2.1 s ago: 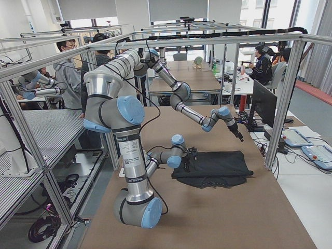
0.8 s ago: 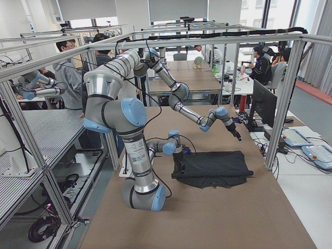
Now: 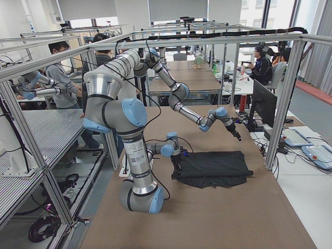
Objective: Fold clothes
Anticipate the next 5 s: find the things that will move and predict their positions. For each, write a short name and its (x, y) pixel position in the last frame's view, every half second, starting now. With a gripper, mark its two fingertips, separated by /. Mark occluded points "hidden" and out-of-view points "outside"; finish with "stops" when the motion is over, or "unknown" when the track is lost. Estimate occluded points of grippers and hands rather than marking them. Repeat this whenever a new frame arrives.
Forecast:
black garment: (212, 169) (211, 169) (210, 170) (210, 170) (210, 170) (210, 170) (210, 171) (209, 171) (207, 172) stops
left gripper: (177, 174)/(179, 174) (178, 176)/(180, 176) (179, 178)/(180, 178) (179, 179)/(180, 179) (178, 178)/(180, 178) (177, 178)/(179, 179) (177, 180)/(179, 180) (177, 181)/(178, 181) (176, 183)/(178, 183) (179, 184)/(182, 184) (186, 183)/(191, 183)

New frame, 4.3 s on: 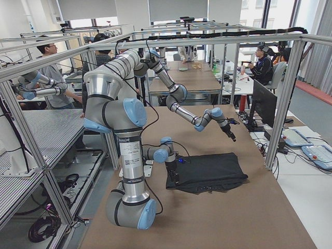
left gripper: (176, 185)/(178, 185) (183, 183)/(187, 184) (191, 182)/(196, 183) (198, 180)/(205, 182) (204, 178)/(212, 181) (209, 176)/(218, 179) (214, 178)/(223, 181) (218, 180)/(227, 183) (223, 182)/(231, 185) (214, 177)/(218, 179) (190, 174)/(194, 177)

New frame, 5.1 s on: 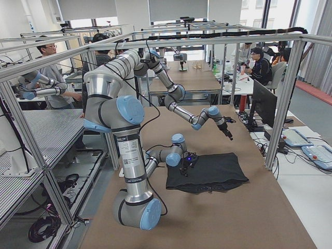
left gripper: (182, 174)/(187, 176) (175, 180)/(178, 182) (168, 186)/(170, 187) (167, 186)/(169, 187) (167, 185)/(169, 186) (167, 183)/(168, 184) (164, 179)/(165, 181) (161, 177)/(163, 178) stops
right gripper: (231, 140)/(232, 139) (231, 140)/(232, 139) (231, 140)/(232, 139) (231, 140)/(232, 139) (230, 140)/(232, 139) (227, 140)/(229, 139) (211, 142)/(215, 141) (196, 144)/(202, 144) (186, 149)/(190, 148) (175, 153)/(178, 153) (167, 156)/(170, 155)

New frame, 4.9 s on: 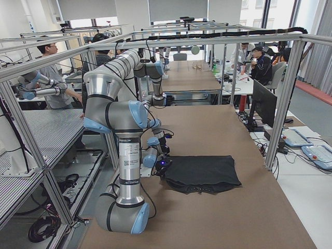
black garment: (201, 173) (202, 173) (204, 172) (206, 172) (211, 172) (215, 172) (218, 172) stops
left gripper: (161, 177)/(162, 178) (166, 174)/(168, 175) (171, 171)/(173, 172) (182, 169)/(183, 171) (201, 172)/(202, 173) (220, 174)/(221, 175) (234, 176)/(236, 178) (237, 178)/(240, 181) (238, 183)/(241, 187) (240, 189)/(243, 192) (244, 196)/(247, 199)
right gripper: (167, 157)/(169, 156) (170, 153)/(172, 153) (174, 150)/(175, 149) (182, 148)/(184, 147) (200, 148)/(201, 147) (217, 149)/(219, 148) (230, 148)/(232, 147) (230, 144)/(236, 142) (227, 150)/(233, 148) (225, 156)/(231, 155) (227, 151)/(232, 149)

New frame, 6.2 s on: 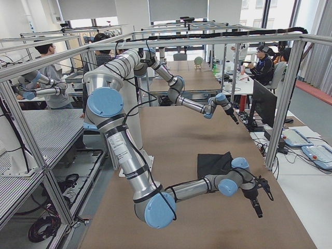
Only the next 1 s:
right gripper: (237, 125)/(239, 123) (226, 117)/(228, 115) (216, 109)/(218, 108)

